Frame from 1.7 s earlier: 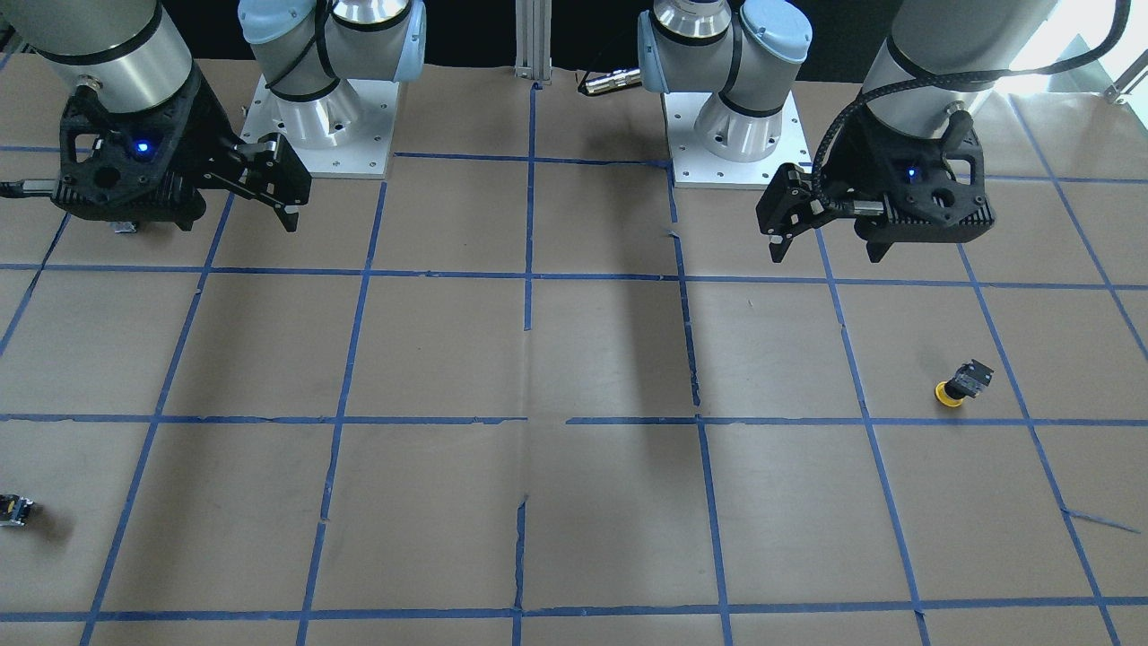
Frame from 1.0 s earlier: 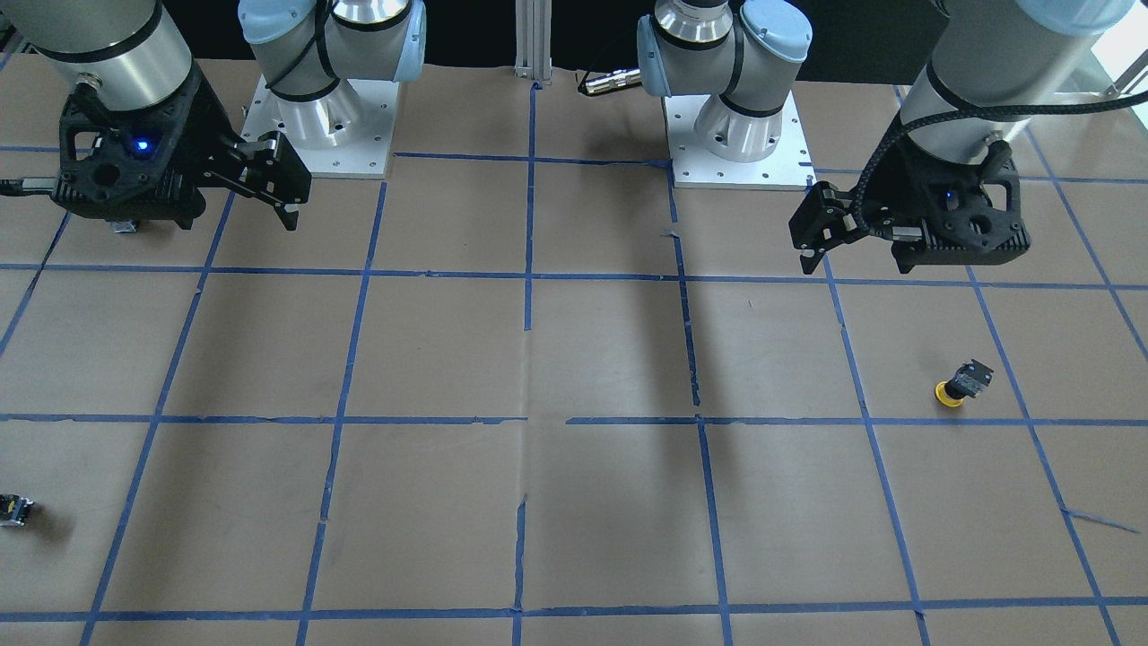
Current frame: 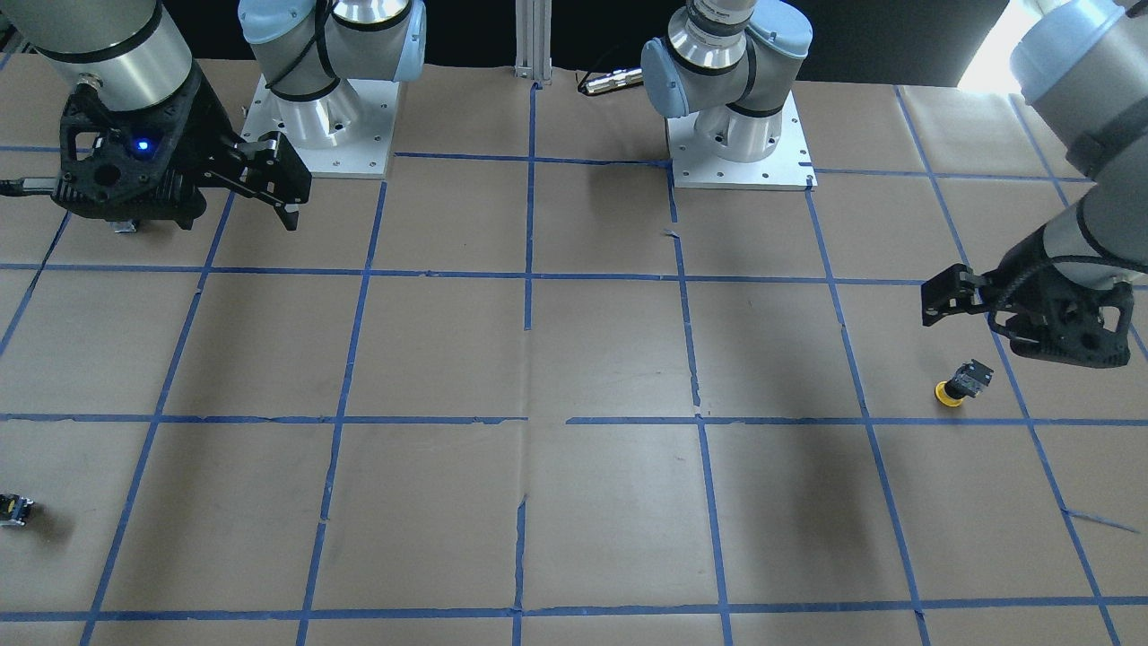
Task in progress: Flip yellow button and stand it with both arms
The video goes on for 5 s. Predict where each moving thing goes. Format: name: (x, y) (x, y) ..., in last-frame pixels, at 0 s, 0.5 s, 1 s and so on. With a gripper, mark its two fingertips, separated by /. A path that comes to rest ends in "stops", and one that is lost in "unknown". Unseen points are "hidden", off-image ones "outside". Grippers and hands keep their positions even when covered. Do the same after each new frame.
yellow push button: (963, 384) (963, 384) (963, 384) (963, 384) (962, 384) (957, 383) (946, 381) (820, 355) (695, 329) (622, 295) (565, 260)
robot's left gripper: (1000, 328)/(923, 317) (1051, 358)/(981, 338) (1022, 367)/(960, 339) (1006, 382)/(947, 354) (995, 392)/(944, 367) (983, 390)/(957, 376) (964, 386)/(936, 371) (838, 376)/(809, 361) (709, 333)/(683, 314) (607, 283)/(586, 259) (536, 236)/(519, 208)
robot's right gripper: (290, 224)/(194, 223) (291, 224)/(195, 222) (290, 224)/(194, 222) (291, 223)/(195, 222) (290, 224)/(194, 222) (290, 224)/(194, 223) (290, 224)/(194, 223) (286, 226)/(190, 224) (239, 232)/(158, 228) (172, 218)/(119, 209) (148, 242)/(111, 225)

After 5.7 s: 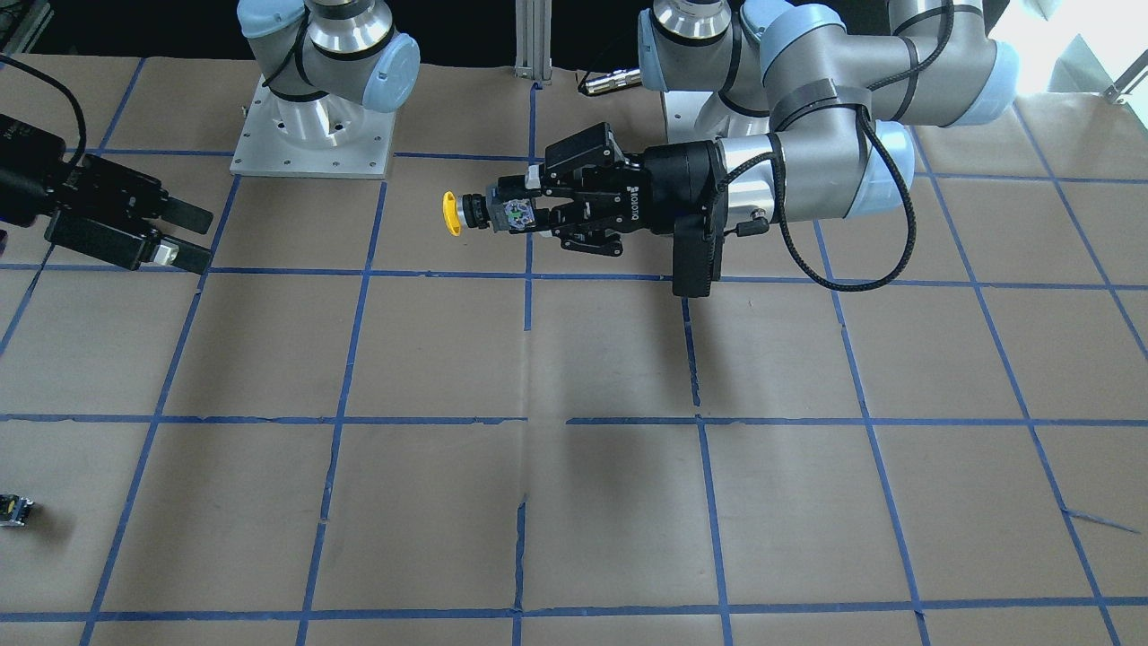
yellow push button: (488, 214) (487, 209) (486, 206) (485, 204) (484, 203) (485, 202) (486, 201) (437, 219) (373, 242) (309, 265) (229, 284)
robot's left gripper: (504, 219)/(495, 190) (499, 216)/(493, 186) (499, 213)/(493, 184) (499, 212)/(492, 182) (500, 212)/(493, 182) (499, 212)/(492, 182) (506, 218)/(496, 173) (532, 237)/(511, 178) (608, 285)/(569, 243) (712, 312)/(655, 291) (796, 310)/(726, 301)
robot's right gripper: (222, 260)/(225, 222) (385, 253)/(376, 212) (474, 244)/(453, 204) (475, 239)/(451, 199) (473, 225)/(450, 187) (477, 219)/(465, 200) (477, 220)/(466, 202) (458, 231)/(444, 216) (382, 253)/(355, 249) (330, 272)/(296, 277) (253, 288)/(216, 302)

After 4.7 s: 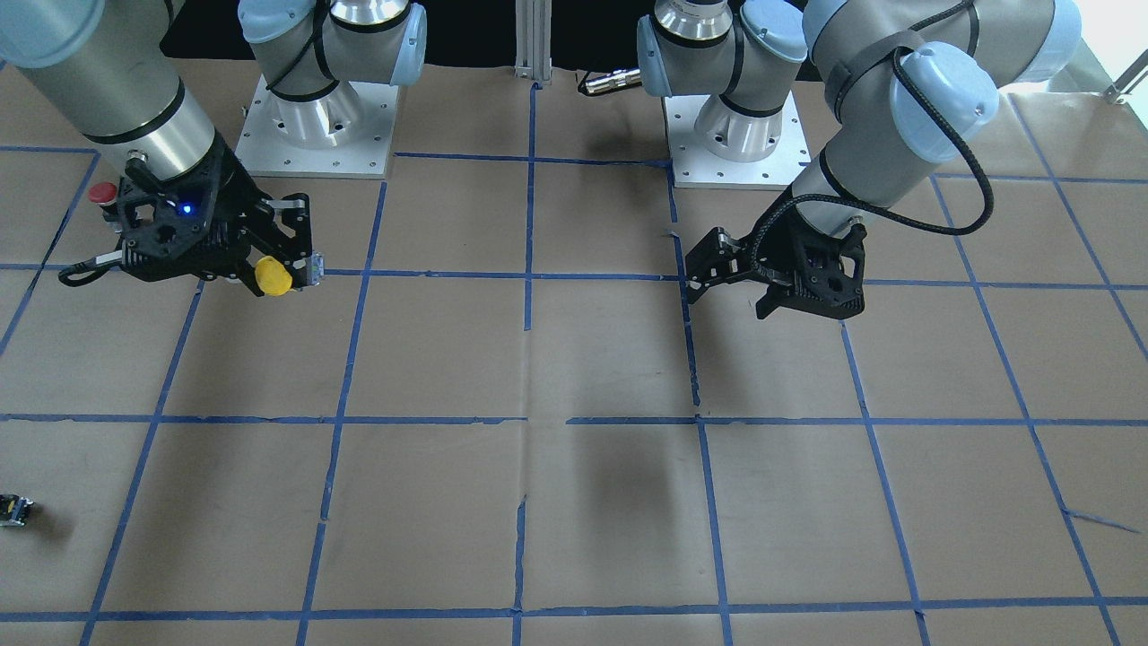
yellow push button: (287, 273) (198, 290) (147, 291) (101, 290) (58, 289) (65, 298) (71, 308) (78, 317) stops
robot's left gripper: (748, 313)/(686, 298) (812, 311)/(739, 302) (829, 288)/(745, 277) (841, 256)/(754, 249) (815, 235)/(730, 224) (828, 240)/(742, 231) (839, 243)/(751, 236) (842, 243)/(754, 236) (846, 242)/(758, 236) stops
robot's right gripper: (307, 279)/(271, 287) (220, 293)/(184, 310) (121, 298)/(90, 320) (76, 287)/(52, 311) (70, 283)/(55, 306) (75, 300)/(64, 321) (81, 302)/(66, 332) (54, 276)/(19, 331) (32, 269)/outside (65, 257)/(2, 326) (108, 259)/(34, 332)

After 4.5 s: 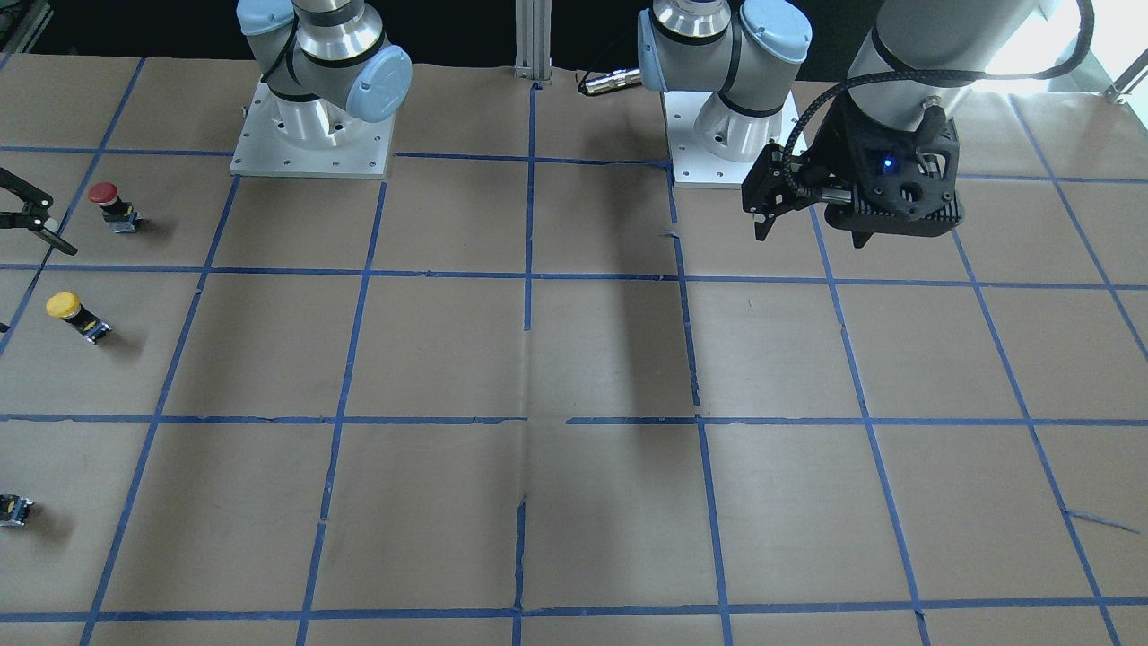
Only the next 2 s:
robot's right gripper: (68, 257)/(4, 327) (112, 259)/(37, 332) (205, 248)/(125, 316) (291, 232)/(194, 275) (310, 234)/(206, 246)

